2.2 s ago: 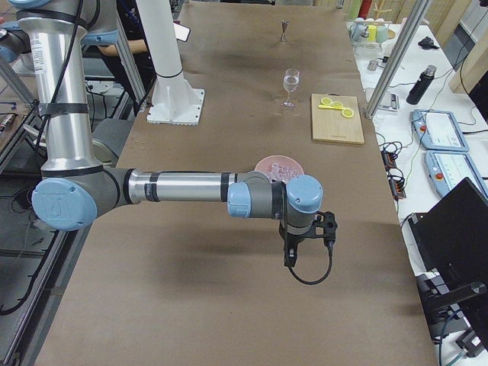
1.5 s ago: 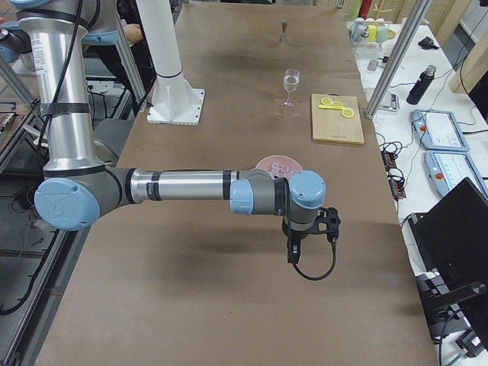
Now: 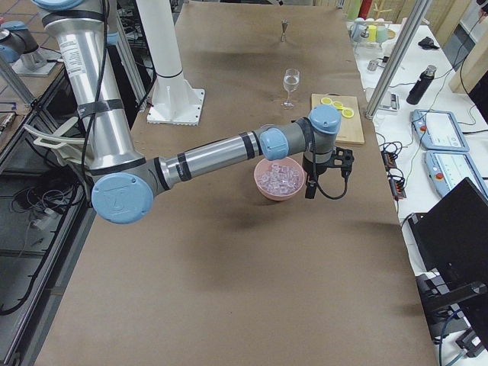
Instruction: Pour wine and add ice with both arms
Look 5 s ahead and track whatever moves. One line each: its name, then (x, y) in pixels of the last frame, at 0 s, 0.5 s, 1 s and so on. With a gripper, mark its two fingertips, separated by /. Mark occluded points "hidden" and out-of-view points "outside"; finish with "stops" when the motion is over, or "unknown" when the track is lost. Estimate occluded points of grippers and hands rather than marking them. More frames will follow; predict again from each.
robot's left gripper: outside/(279, 5) (277, 7)/(277, 13) (277, 12)/(277, 18) (276, 17)/(278, 24) (278, 22)/(279, 29) (279, 27)/(281, 34) (278, 28)/(280, 35) (279, 28)/(280, 35) (279, 29)/(281, 36) stops
robot's right gripper: (311, 176)/(309, 197) (311, 161)/(307, 179) (300, 169)/(297, 178) (290, 173)/(286, 183) (285, 171)/(281, 181) (279, 176)/(275, 187) (276, 180)/(273, 188) (277, 177)/(274, 186) (278, 176)/(276, 185) (280, 172)/(277, 181) (282, 170)/(280, 179)

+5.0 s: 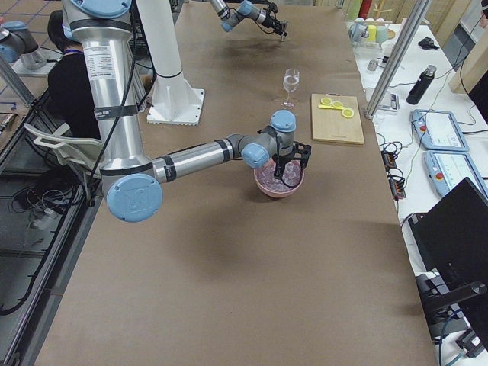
steel jigger: (284, 30) (284, 30) (285, 29) (287, 28) (292, 26) (298, 23) (304, 19) (310, 20) (308, 27) (304, 35) (300, 43)
clear ice cube: (285, 174) (285, 174) (285, 174) (285, 174) (285, 174) (285, 174) (285, 174) (285, 174) (285, 171) (286, 167) (294, 165)
robot's left gripper: (283, 29)/(285, 35) (283, 28)/(285, 33) (285, 30)/(286, 33) (287, 30)/(287, 32) (293, 29)/(293, 31) (299, 25)/(299, 27) (304, 21)/(304, 23) (311, 20)/(311, 23) (310, 30)/(310, 33) (306, 39)/(306, 42) (301, 45)/(301, 49)
robot's right gripper: (282, 170)/(280, 179) (285, 169)/(283, 179) (293, 163)/(290, 173) (299, 159)/(297, 169) (299, 161)/(296, 171) (297, 164)/(295, 174) (295, 164)/(291, 174) (292, 165)/(288, 174) (290, 167)/(289, 171) (291, 160)/(289, 165) (299, 158)/(297, 163)

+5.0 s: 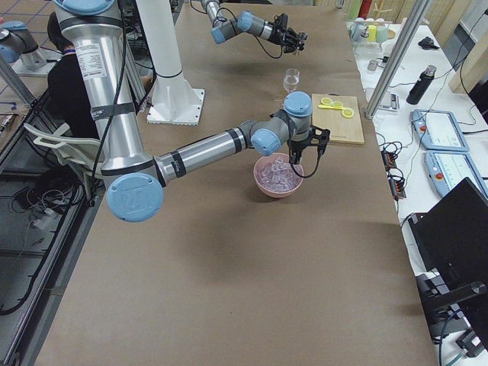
steel jigger: (300, 43) (297, 46) (294, 50) (291, 53) (292, 55) (292, 56) (291, 57) (291, 56) (292, 55) (292, 54) hidden
clear ice cube: (294, 165) (299, 159) (305, 154) (310, 148) (312, 146) (314, 144) (314, 144) (316, 143) (320, 142) (324, 142) (316, 121)
robot's left gripper: (301, 45)/(301, 49) (297, 51)/(296, 55) (293, 55)/(292, 59) (292, 58)/(291, 62) (292, 59)/(291, 63) (292, 59)/(291, 63) (292, 59)/(291, 63) (292, 59)/(291, 63) (291, 58)/(290, 62) (292, 56)/(291, 61) (297, 46)/(296, 49)
robot's right gripper: (298, 158)/(297, 163) (306, 150)/(305, 155) (308, 149)/(308, 154) (310, 142)/(310, 147) (310, 143)/(311, 148) (313, 138)/(313, 142) (314, 138)/(314, 142) (317, 136)/(317, 141) (322, 136)/(322, 141) (323, 136)/(324, 141) (320, 121)/(320, 126)

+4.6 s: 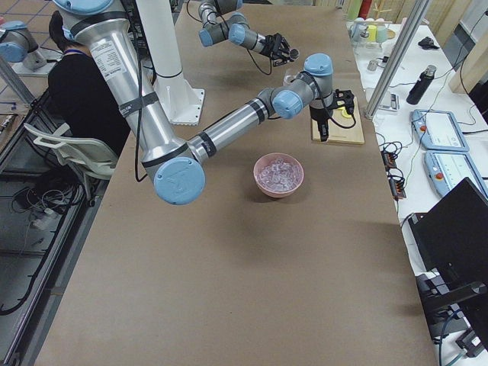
steel jigger: (292, 54) hidden hidden hidden hidden (302, 17) hidden hidden hidden hidden hidden
clear ice cube: (324, 142) (315, 117) (305, 93) (301, 82) (299, 76) (295, 71) (294, 72) (294, 73) (293, 75) (292, 80) hidden
robot's left gripper: (293, 56)/(292, 60) (298, 43)/(298, 47) (305, 27)/(304, 30) (309, 23)/(309, 25) (307, 25)/(307, 26) (300, 20)/(300, 21) (299, 11)/(299, 13) (298, 10)/(299, 12) (294, 21)/(294, 23) (291, 27)/(291, 29) (290, 29)/(290, 31)
robot's right gripper: (323, 135)/(324, 140) (318, 117)/(319, 121) (306, 88)/(306, 92) (298, 76)/(298, 80) (299, 68)/(299, 72) (296, 67)/(296, 70) (294, 70)/(294, 74) (294, 69)/(294, 73) (294, 68)/(294, 73) (297, 63)/(297, 77) (315, 84)/(316, 99)

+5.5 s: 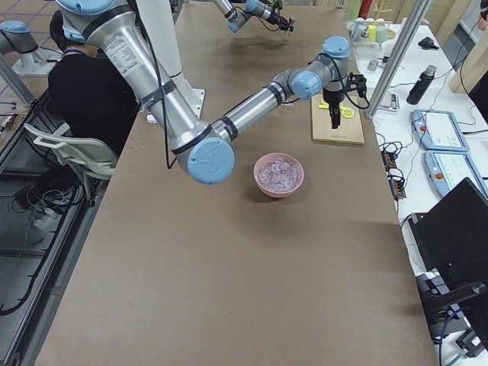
robot's left gripper: (290, 29)/(290, 30) (290, 31)/(290, 32) (289, 32)/(289, 34) (288, 31)/(289, 35) (286, 28)/(287, 35) (284, 27)/(283, 34) (283, 25)/(283, 32) (283, 23)/(282, 29) (286, 17)/(286, 24) (292, 10)/(291, 17) outside/(290, 6)
robot's right gripper: (335, 117)/(338, 134) (338, 153)/(341, 174) (321, 188)/(323, 212) (305, 213)/(305, 238) (303, 220)/(303, 245) (307, 217)/(307, 243) (308, 216)/(309, 241) (309, 214)/(310, 240) (309, 214)/(310, 239) (312, 208)/(313, 234) (311, 207)/(313, 232)

